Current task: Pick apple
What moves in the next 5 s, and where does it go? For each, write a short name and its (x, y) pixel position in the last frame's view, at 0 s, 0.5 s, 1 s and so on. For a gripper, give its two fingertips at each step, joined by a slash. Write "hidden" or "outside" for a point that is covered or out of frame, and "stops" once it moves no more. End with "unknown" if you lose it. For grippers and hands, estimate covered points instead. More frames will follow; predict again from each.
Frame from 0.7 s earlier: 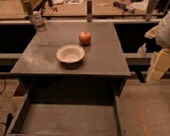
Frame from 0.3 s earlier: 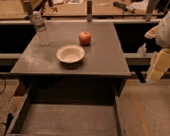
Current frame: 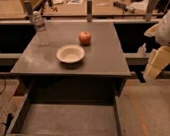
robot gripper: (146, 79)/(145, 34) (129, 71)/(137, 37) (118, 65)/(133, 40) (110, 54)/(127, 30) (104, 49)/(121, 27) (98, 48)/(116, 26) (92, 46)/(108, 26) (86, 43)/(99, 27) (82, 43)/(93, 28) (79, 42)/(88, 30) (78, 40)/(84, 32)

